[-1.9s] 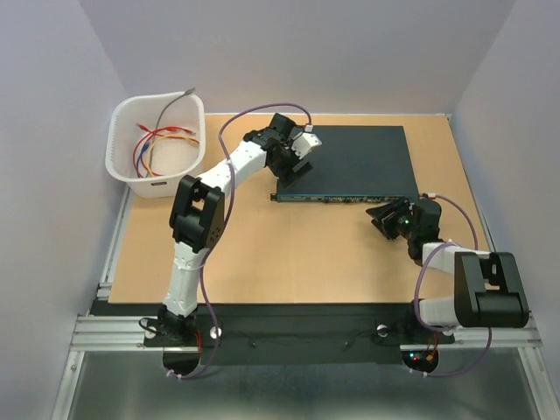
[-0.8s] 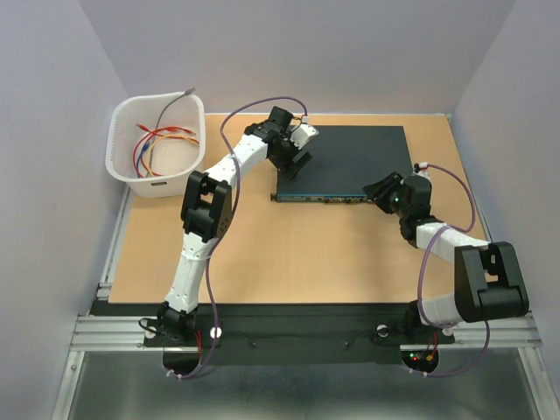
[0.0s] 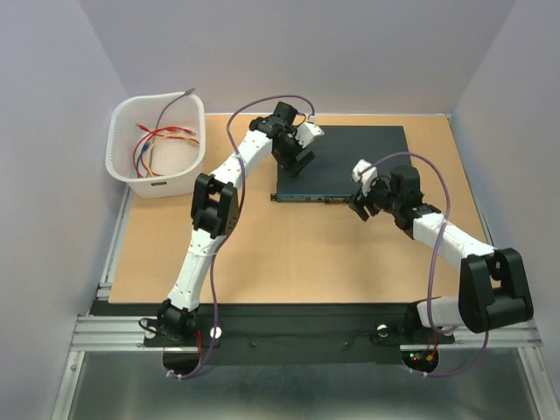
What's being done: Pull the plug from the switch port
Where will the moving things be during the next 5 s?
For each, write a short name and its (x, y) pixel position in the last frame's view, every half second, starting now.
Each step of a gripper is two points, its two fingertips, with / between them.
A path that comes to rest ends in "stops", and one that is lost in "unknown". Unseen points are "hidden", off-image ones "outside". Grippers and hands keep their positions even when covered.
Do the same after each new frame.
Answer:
robot's right gripper: (348, 205)/(360, 190) (348, 217)/(351, 201) (345, 213)/(348, 198) (345, 210)/(347, 196) (345, 210)/(348, 196) (345, 213)/(348, 199) (345, 213)/(348, 200) (345, 210)/(348, 198) (346, 207)/(349, 195) (350, 190)/(364, 189) (346, 187)/(358, 190)

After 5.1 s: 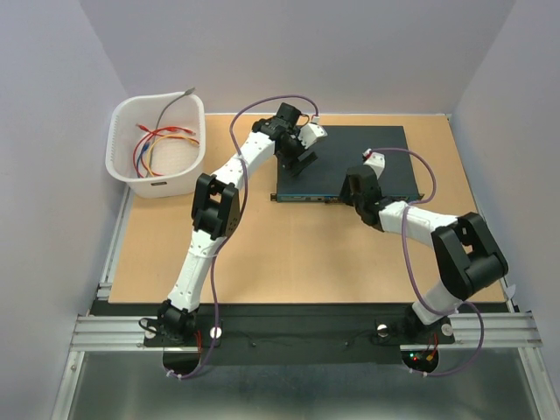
robot's right gripper: (346, 189)/(358, 192) (350, 196)/(358, 197) (339, 202)/(348, 200) (349, 218)/(354, 205) (347, 208)/(351, 195) (344, 209)/(347, 198) (346, 209)/(348, 198) (347, 208)/(349, 197) (349, 207)/(350, 200) (349, 210)/(349, 205) (354, 227)/(355, 219)

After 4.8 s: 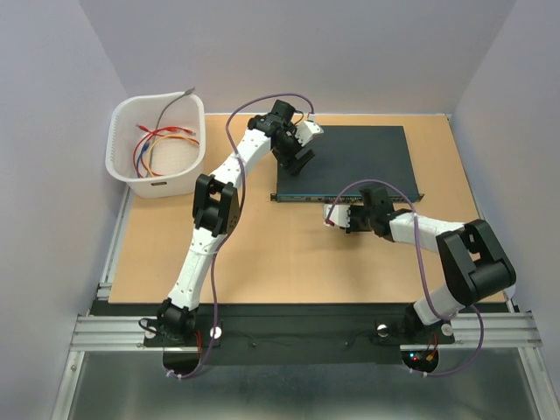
robot's right gripper: (353, 222)/(353, 218) (349, 213)/(360, 201) (344, 197)/(355, 200) (347, 199)/(358, 201) (348, 199)/(357, 201) (348, 199)/(355, 201) (347, 200)/(355, 201) (349, 200)/(352, 201) (348, 200)/(352, 201) (348, 207)/(351, 207) (347, 219)/(350, 220)

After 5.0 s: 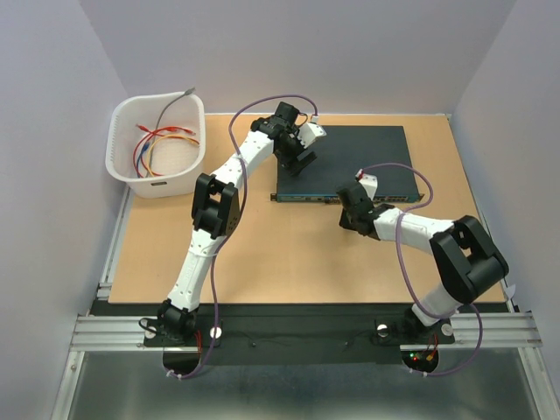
small silver plug module: hidden (344, 207) (336, 173) (326, 153) (321, 150) (309, 147) (229, 125) (182, 130) (165, 158) hidden hidden
robot's left gripper: (285, 154)/(297, 174) (284, 155)/(296, 175) (268, 100)/(287, 116) (305, 126)/(322, 137) (316, 129)/(328, 137) (324, 138)/(326, 139) (294, 124)/(296, 124) (132, 118)/(135, 118) (142, 142)/(168, 138) (212, 108)/(238, 118) (270, 153)/(289, 166)
robot's right gripper: (347, 219)/(350, 220) (346, 219)/(349, 219) (341, 185)/(344, 185) (323, 158)/(326, 158) (319, 157)/(322, 156) (319, 156)/(322, 155) (305, 160)/(331, 153) (310, 171)/(335, 163) (325, 178)/(353, 178) (337, 189)/(366, 182) (356, 193)/(380, 200)

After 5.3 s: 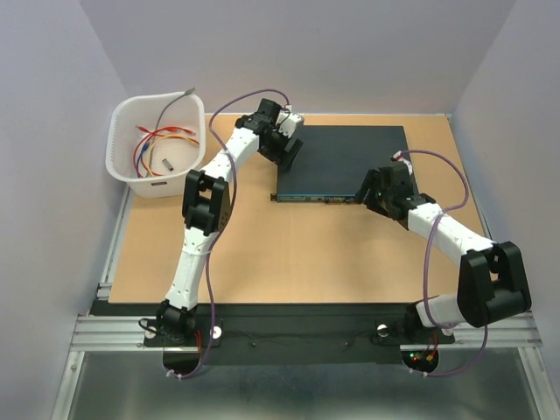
robot's right gripper: (357, 197)/(375, 205) (355, 192)/(371, 193) (353, 196)/(363, 198) (341, 200)/(347, 202) (340, 200)/(347, 202) (340, 197)/(347, 198) (336, 200)/(341, 200) (333, 210)/(333, 209) (337, 199)/(345, 199) (336, 202)/(348, 202) (342, 232)/(349, 216)

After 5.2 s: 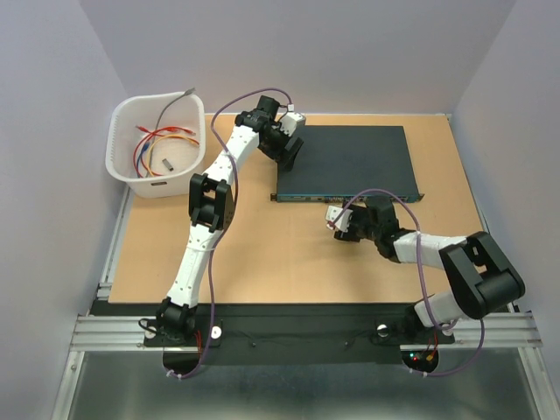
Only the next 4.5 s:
robot's right gripper: (339, 227)/(344, 211) (336, 207)/(340, 194) (336, 208)/(340, 196) (337, 206)/(340, 195) (341, 214)/(344, 202) (340, 210)/(342, 198) (339, 210)/(342, 199) (339, 213)/(340, 205) (338, 226)/(341, 213) (343, 203)/(354, 206)

